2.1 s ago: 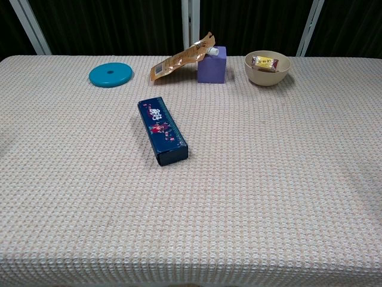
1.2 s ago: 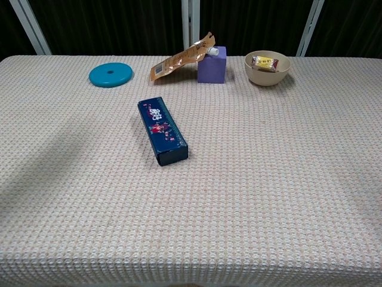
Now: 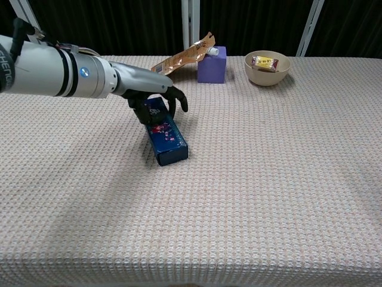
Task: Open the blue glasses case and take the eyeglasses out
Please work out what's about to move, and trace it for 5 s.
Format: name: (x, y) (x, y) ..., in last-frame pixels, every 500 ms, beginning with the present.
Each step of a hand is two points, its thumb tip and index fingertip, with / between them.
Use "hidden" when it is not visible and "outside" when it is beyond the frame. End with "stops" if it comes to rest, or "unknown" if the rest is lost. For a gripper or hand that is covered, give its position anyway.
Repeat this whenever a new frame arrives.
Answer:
blue glasses case: (163, 131) (142, 138) (138, 142) (138, 142) (138, 142) (138, 142) (136, 141) (134, 137) (133, 126) (133, 128) (135, 133)
five-fingered robot hand: (164, 117)/(171, 118) (124, 110)/(128, 117) (122, 132)/(136, 120) (130, 147)/(151, 117) (131, 144)/(148, 121) (130, 146)/(147, 125) (130, 143)/(142, 126) (128, 136)/(138, 121) (125, 112)/(139, 100) (127, 103)/(134, 103) (136, 133)/(144, 130)

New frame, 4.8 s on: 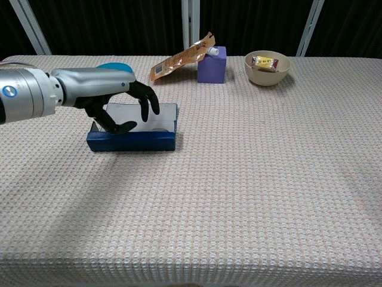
blue glasses case: (133, 128) (137, 141) (138, 143) (152, 140) (179, 139) (202, 139) (202, 139) (189, 144) (162, 141) (139, 133) (132, 130)
thin-framed eyeglasses: (138, 137) (135, 149) (132, 153) (142, 149) (164, 143) (183, 140) (183, 140) (171, 138) (146, 130) (131, 119) (130, 115)
five-fingered robot hand: (136, 124)/(145, 121) (136, 146)/(143, 144) (100, 140)/(127, 114) (110, 136)/(143, 93) (142, 126)/(178, 77) (177, 134)/(217, 82) (189, 151)/(227, 101) (171, 150)/(208, 108) (135, 136)/(173, 97) (116, 116)/(152, 76) (124, 113)/(150, 82)

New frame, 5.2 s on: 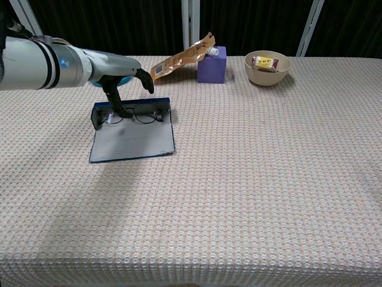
blue glasses case: (132, 130) (126, 137) (125, 140) (124, 140) (124, 139) (138, 128) (149, 115) (156, 115) (153, 120) stops
thin-framed eyeglasses: (131, 115) (133, 120) (133, 123) (133, 122) (133, 122) (142, 109) (145, 106) (134, 141) (131, 143) stops
five-fingered robot hand: (131, 116)/(152, 93) (135, 125)/(143, 108) (136, 119)/(139, 109) (137, 117)/(138, 110) (136, 114)/(137, 109) (142, 101)/(143, 95) (152, 85)/(152, 79) (159, 86)/(162, 75) (156, 103)/(168, 75) (135, 123)/(147, 107) (119, 147)/(130, 134)

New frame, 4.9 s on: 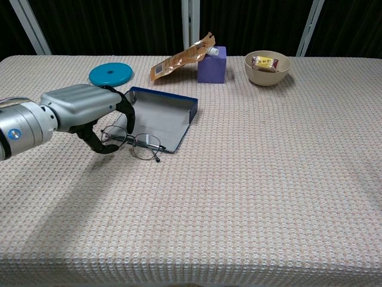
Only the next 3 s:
thin-framed eyeglasses: (131, 143) (131, 143) (126, 137) (103, 151) (107, 174) stops
five-fingered robot hand: (118, 147)/(130, 133) (123, 148)/(131, 137) (120, 140)/(124, 134) (99, 153)/(102, 149) (97, 172)/(118, 149) outside outside

